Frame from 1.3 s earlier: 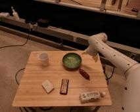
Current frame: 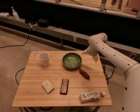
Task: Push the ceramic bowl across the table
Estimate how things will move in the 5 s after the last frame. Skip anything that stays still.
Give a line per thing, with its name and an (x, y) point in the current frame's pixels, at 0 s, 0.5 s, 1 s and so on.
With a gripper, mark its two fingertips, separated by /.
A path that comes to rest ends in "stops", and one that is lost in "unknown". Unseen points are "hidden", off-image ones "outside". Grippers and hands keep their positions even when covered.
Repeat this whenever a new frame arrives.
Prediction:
green ceramic bowl: (72, 61) (72, 61) (72, 61) (72, 61) (72, 61) (72, 61) (72, 61) (72, 62) (72, 62) (68, 64) (61, 67)
robot's right gripper: (95, 62)/(84, 56) (95, 62)/(84, 56) (95, 62)/(83, 55) (82, 57)/(74, 54) (73, 58)/(72, 58) (68, 62)/(68, 62) (69, 64)/(68, 64) (69, 65)/(68, 65) (69, 68)/(68, 68) (64, 69)/(63, 69) (55, 71)/(54, 71)

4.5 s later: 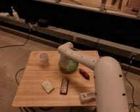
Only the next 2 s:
green ceramic bowl: (68, 64) (61, 67) (59, 68) (56, 70) (53, 72)
robot's right gripper: (64, 69)/(63, 69) (55, 71)/(54, 71) (48, 76)/(47, 76) (52, 74)/(51, 74) (58, 72)/(57, 72)

